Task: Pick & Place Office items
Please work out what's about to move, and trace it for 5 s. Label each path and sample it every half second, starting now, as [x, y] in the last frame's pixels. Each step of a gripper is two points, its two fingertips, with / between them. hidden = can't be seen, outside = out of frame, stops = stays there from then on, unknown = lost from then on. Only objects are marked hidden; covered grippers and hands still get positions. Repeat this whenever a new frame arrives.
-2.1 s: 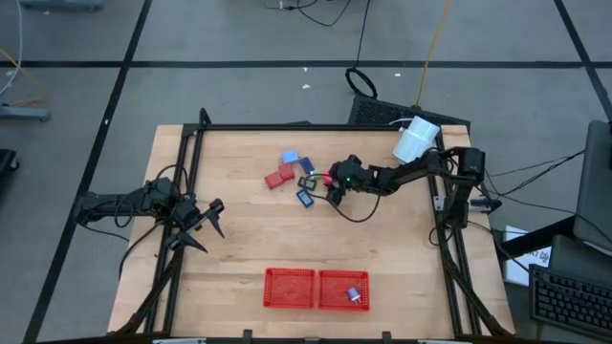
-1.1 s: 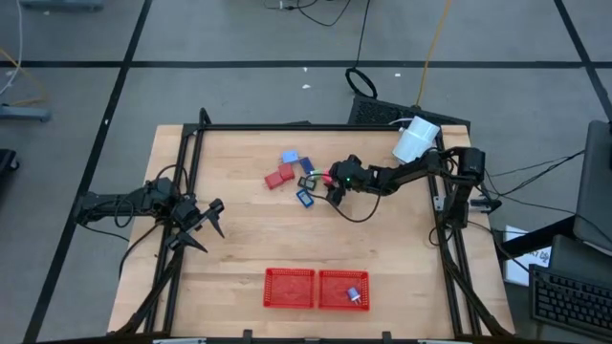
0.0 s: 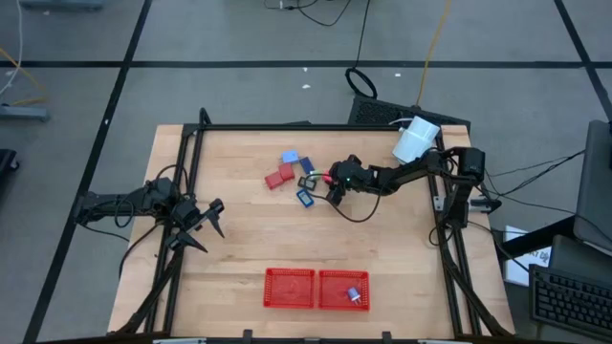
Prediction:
pink plug charger: [327, 177] [327, 177] [327, 177] [329, 176] [328, 183] [327, 203] [333, 238] [341, 273] [344, 281] stops
robot's right gripper: [326, 181]/[331, 174] [326, 181]/[331, 174] [326, 181]/[331, 174] [328, 180]/[332, 173] [327, 187]/[330, 178] [326, 208]/[327, 198] [331, 244]/[330, 233] [342, 280]/[339, 268] [347, 293]/[343, 281] stops

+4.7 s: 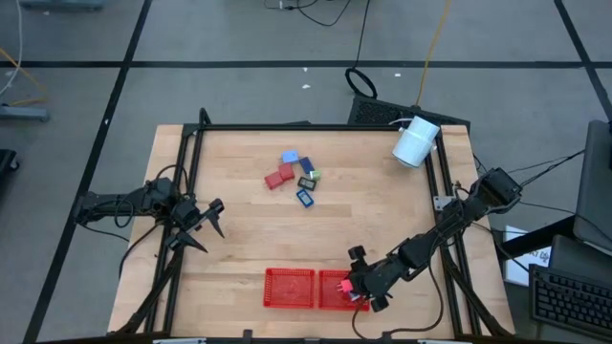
robot's right gripper: [351, 290]/[346, 279] [351, 287]/[347, 276] [350, 288]/[346, 277] [349, 289]/[344, 278] [349, 291]/[343, 275] [348, 292]/[343, 276] [347, 293]/[341, 277] [346, 289]/[341, 273] [359, 280]/[352, 264] [366, 260]/[361, 245] [369, 242]/[366, 229]

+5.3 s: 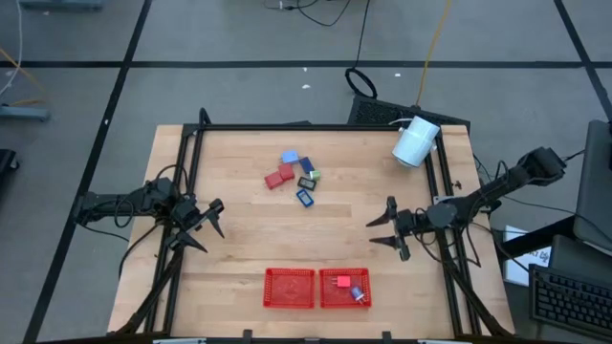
robot's left gripper: [223, 238]/[207, 252] [223, 238]/[207, 252] [220, 238]/[202, 249] [226, 228]/[211, 242] [236, 204]/[228, 220] [235, 182]/[234, 199] [241, 174]/[247, 185] [249, 173]/[259, 183] [262, 171]/[272, 183] [268, 174]/[276, 186] [272, 178]/[279, 189]
robot's right gripper: [369, 239]/[366, 226] [367, 233]/[365, 221] [364, 222]/[363, 210] [363, 212]/[365, 200] [362, 202]/[365, 191] stops

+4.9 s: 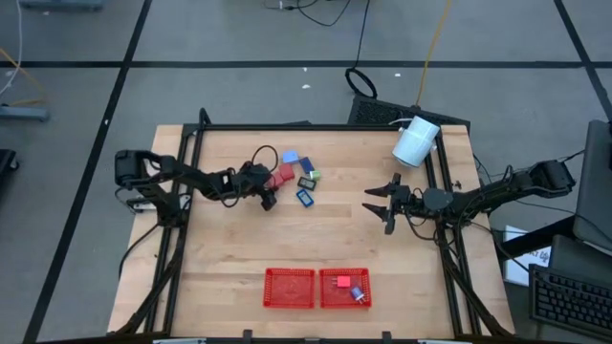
dark red plug charger: [274, 181] [274, 181] [274, 181] [274, 181] [274, 182] [279, 185] [286, 190] [299, 203] [298, 196] [293, 189] [303, 194]
robot's left gripper: [272, 177]/[279, 189] [272, 178]/[280, 189] [272, 178]/[280, 189] [272, 178]/[279, 190] [273, 181]/[278, 191] [274, 177]/[279, 189] [283, 181]/[288, 194] [307, 198]/[306, 214] [299, 188]/[302, 202] [295, 181]/[298, 192] [302, 185]/[304, 197]
robot's right gripper: [362, 203]/[364, 192] [362, 206]/[364, 194] [368, 209]/[369, 197] [375, 209]/[376, 198] [375, 208]/[377, 197] [375, 208]/[377, 197] [375, 208]/[376, 197] [375, 208]/[376, 197] [375, 208]/[376, 196] [375, 206]/[376, 195] [367, 204]/[369, 193]

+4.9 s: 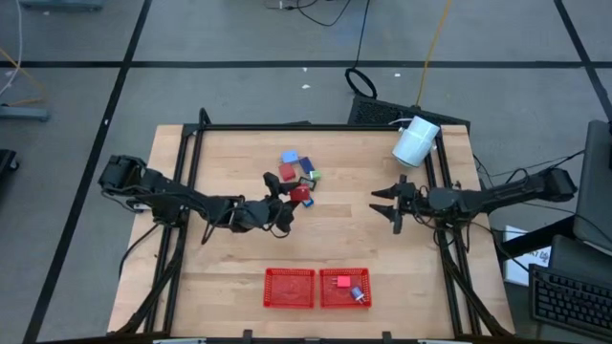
dark red plug charger: [300, 193] [316, 199] [325, 203] stops
robot's left gripper: [301, 184]/[304, 196] [319, 193]/[320, 204] [330, 196]/[330, 208] [330, 196]/[329, 208] [329, 196]/[329, 207] [329, 196]/[329, 207] [329, 195]/[329, 208] [328, 198]/[330, 214] [330, 204]/[332, 221] [319, 192]/[323, 209] [302, 204]/[301, 224]
robot's right gripper: [369, 204]/[371, 194] [359, 201]/[362, 190] [344, 210]/[345, 195] [327, 212]/[329, 197] [325, 210]/[327, 198] stops

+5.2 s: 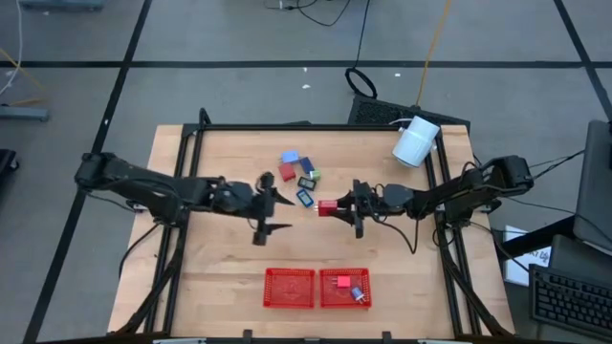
dark red plug charger: [327, 208] [337, 225] [347, 242] [341, 275] [341, 291] [338, 292] [336, 293] [337, 293] [343, 293] stops
robot's left gripper: [293, 202]/[291, 222] [260, 188]/[260, 207] [246, 187]/[246, 204] stops
robot's right gripper: [328, 211]/[328, 204] [340, 213]/[339, 206] [348, 246]/[345, 239] [340, 281]/[337, 272] [344, 297]/[341, 288] [339, 297]/[337, 289] [338, 298]/[335, 290] [339, 299]/[336, 289] [339, 301]/[335, 287] [342, 299]/[336, 285] [353, 289]/[348, 276]

